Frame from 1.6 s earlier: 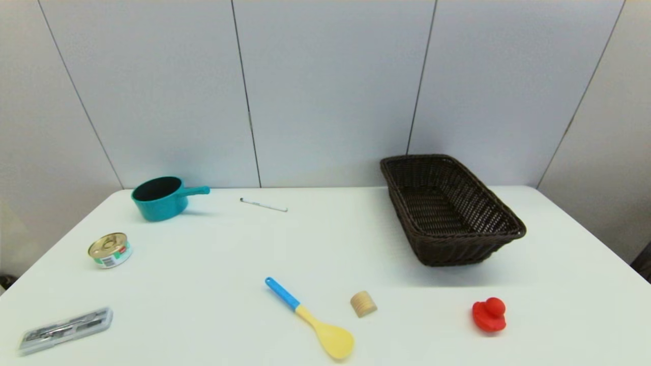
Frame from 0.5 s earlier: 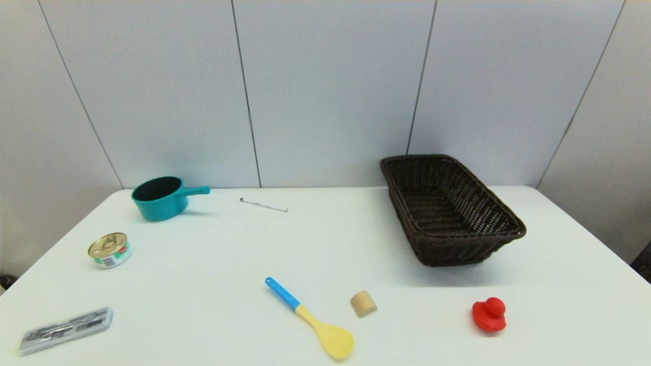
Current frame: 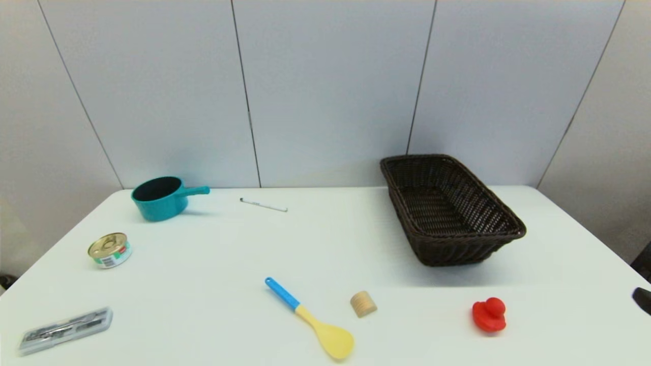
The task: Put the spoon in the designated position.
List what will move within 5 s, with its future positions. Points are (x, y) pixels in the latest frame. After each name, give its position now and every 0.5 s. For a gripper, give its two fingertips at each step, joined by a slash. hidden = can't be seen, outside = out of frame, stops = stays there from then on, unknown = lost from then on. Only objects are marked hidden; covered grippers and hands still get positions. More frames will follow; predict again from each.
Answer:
robot's right gripper: (620, 292)/outside (399, 317)/(437, 244) (293, 321)/(340, 261) (287, 339)/(339, 291) (280, 343)/(331, 293) (271, 343)/(320, 297) (276, 337)/(324, 297) (265, 334)/(317, 298) stops

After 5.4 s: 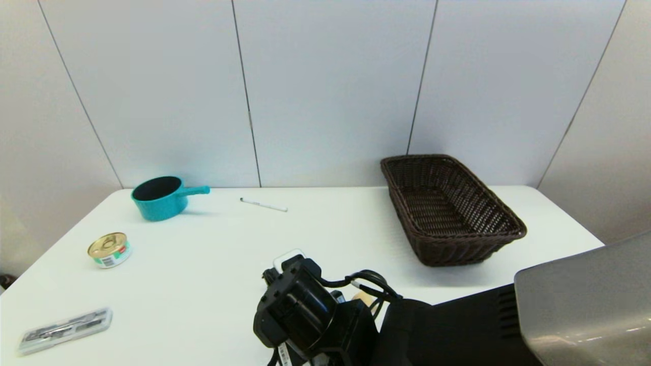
yellow spoon with blue handle: hidden hidden hidden (386, 201) (486, 144) (540, 159) (535, 175) (519, 189) (506, 195) (501, 197) hidden
robot's right gripper: (280, 326)/(308, 308) (293, 313)/(294, 312) (291, 289)/(294, 288) (356, 205)/(359, 205) (499, 121)/(502, 121) (564, 146)/(567, 146) (519, 176)/(521, 176) (507, 189)/(508, 188) (494, 195)/(495, 195) (490, 200)/(492, 200) (487, 203)/(510, 202)

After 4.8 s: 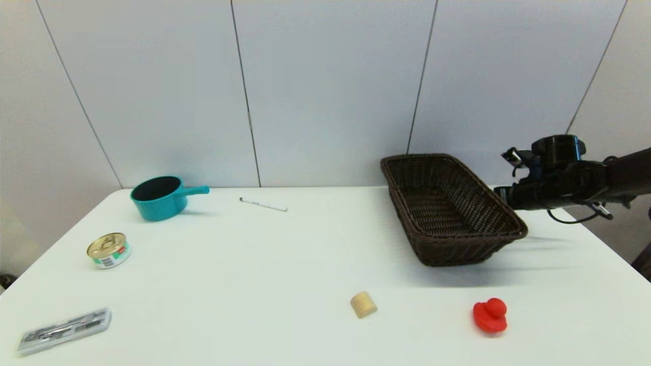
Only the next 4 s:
robot's right gripper: (485, 204)/(502, 203) (508, 199)/(541, 199) (581, 186)/(637, 184) outside outside outside outside outside outside

